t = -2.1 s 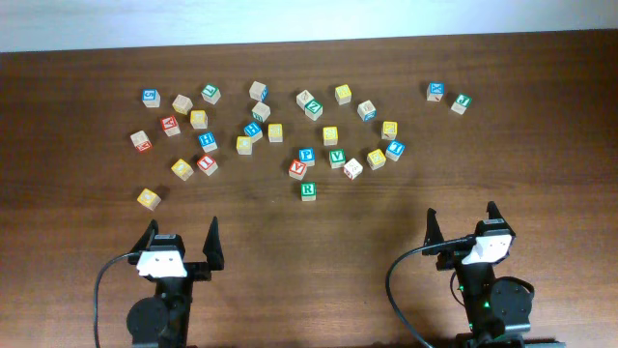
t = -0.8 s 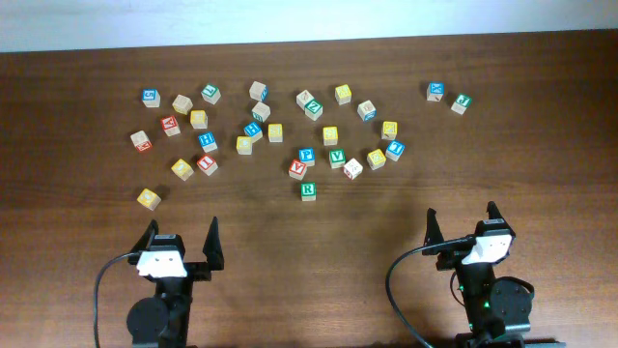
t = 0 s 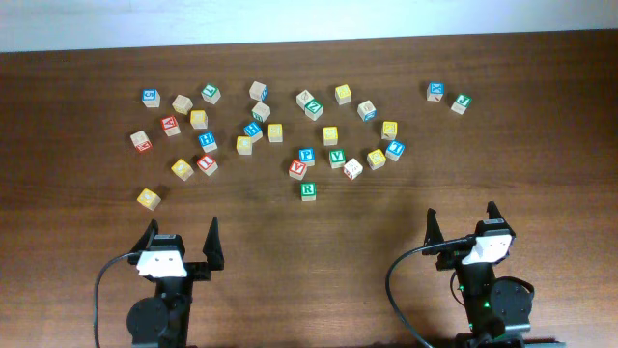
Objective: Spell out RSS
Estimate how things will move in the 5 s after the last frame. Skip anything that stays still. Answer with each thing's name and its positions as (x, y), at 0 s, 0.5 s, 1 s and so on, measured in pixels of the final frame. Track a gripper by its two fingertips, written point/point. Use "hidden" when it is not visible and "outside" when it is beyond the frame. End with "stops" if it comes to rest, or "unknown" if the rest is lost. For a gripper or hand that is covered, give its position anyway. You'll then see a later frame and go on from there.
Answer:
green R block: (308, 191) (308, 191) (308, 191) (308, 191) hidden hidden hidden (266, 211) (256, 228) stops
robot's left gripper: (157, 221)/(209, 220) (180, 209)/(237, 235) (235, 161)/(273, 217) (254, 184)/(294, 191) (284, 194)/(320, 189) (289, 191)/(313, 189) (294, 190)/(305, 189) (263, 206)/(272, 205) (250, 226)/(259, 226) (246, 226)/(262, 225) (244, 228)/(261, 227)

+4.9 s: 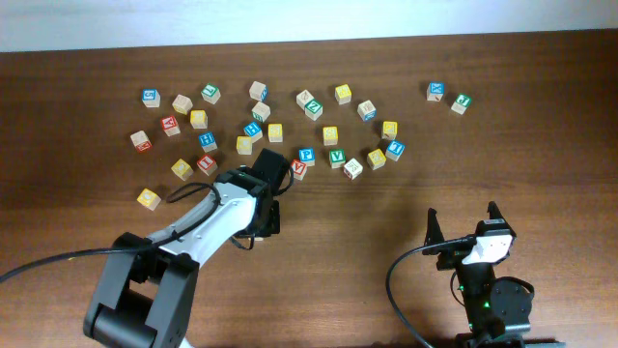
robot's left gripper: (248, 227)/(258, 227) (247, 228)/(258, 227) (232, 219)/(277, 215) (180, 163)/(224, 143) (245, 143)/(288, 142) (176, 166)/(220, 148) (222, 128)/(265, 117) (135, 170)/(171, 141) (128, 172)/(164, 142) stops
robot's right gripper: (432, 210)/(481, 206) (432, 210)/(481, 206) (431, 210)/(481, 206) (432, 210)/(481, 206) (432, 210)/(481, 206) (431, 210)/(481, 206) (431, 210)/(481, 206) (431, 210)/(481, 206) (415, 243)/(444, 203) (398, 180)/(438, 168) (328, 178)/(370, 179)

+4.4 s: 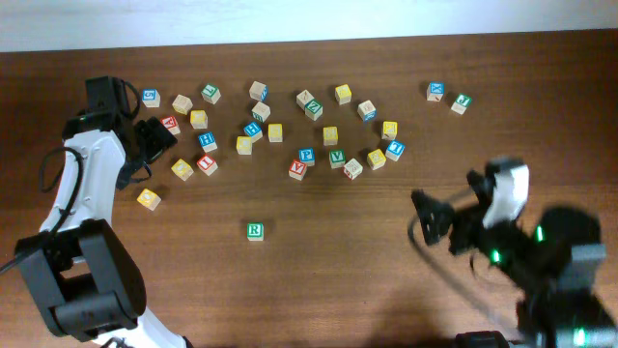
yellow S block: (330, 135) hidden hidden hidden hidden hidden hidden hidden (295, 227) stops
robot's right gripper: (414, 192)/(460, 178) (329, 192)/(364, 193) (323, 129)/(352, 128) (317, 138)/(339, 136) (320, 133)/(333, 132) (325, 134)/(335, 133) (299, 182)/(307, 180) (283, 235)/(292, 234) (277, 226)/(307, 223) (327, 106)/(372, 110) (256, 116)/(296, 116)

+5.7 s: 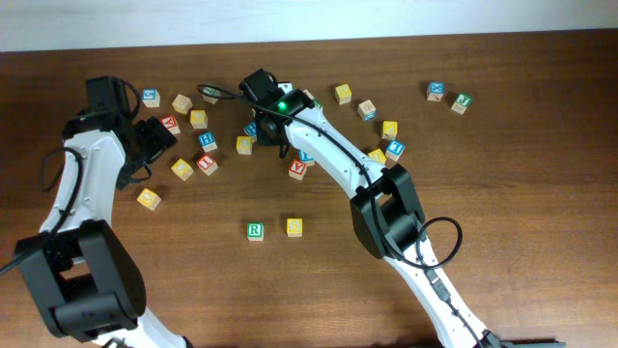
robot's left gripper: (128, 172)/(164, 141) (128, 172)/(163, 141) (128, 172)/(163, 141) (128, 172)/(163, 141) (128, 172)/(163, 141) (127, 172)/(163, 141) (128, 172)/(163, 141) (128, 172)/(163, 141) (128, 169)/(163, 138) (202, 200)/(217, 195) (239, 237)/(239, 237)
robot's right gripper: (272, 133)/(285, 132) (283, 127)/(292, 126) (324, 153)/(336, 151) (329, 221)/(339, 221) (340, 223)/(352, 222) (339, 220)/(353, 218) (333, 222)/(356, 218) (414, 151)/(464, 159) (449, 146)/(499, 161) stops

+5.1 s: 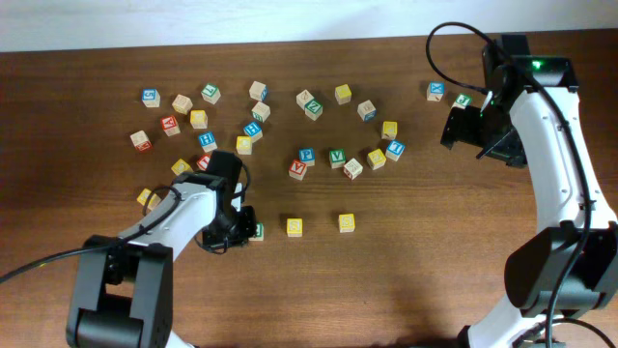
green R block: (256, 231) (272, 226) (290, 229) (298, 228) (304, 228) (307, 227) stops
yellow S block: (295, 227) (295, 227) (304, 227) (313, 227) (319, 227) (323, 227) stops
robot's left gripper: (242, 241)/(242, 241) (255, 227)/(255, 227) (276, 233)/(276, 233) (286, 233)/(286, 233) (295, 228)/(295, 228) (280, 228)/(280, 228) (277, 228)/(277, 228) (293, 231)/(293, 231) (297, 230)/(297, 230) stops
robot's right gripper: (449, 146)/(499, 161) (449, 146)/(499, 161) (449, 146)/(499, 161) (449, 146)/(499, 161) (449, 146)/(499, 161) (449, 146)/(499, 161) (437, 185)/(447, 187) (364, 216)/(364, 216) (357, 224)/(357, 224) (350, 222)/(350, 222) (350, 224)/(350, 224)

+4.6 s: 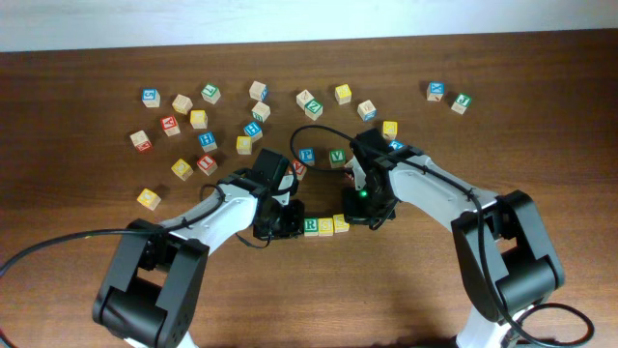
robot's right gripper: (350, 222)/(351, 222) (349, 225)/(349, 225) (349, 221)/(350, 221) (351, 222)/(351, 222) (351, 228)/(351, 228) (341, 203)/(342, 203) (340, 211)/(340, 211) (340, 212)/(340, 212) (351, 216)/(351, 216) (352, 225)/(353, 225) (349, 221)/(349, 221)

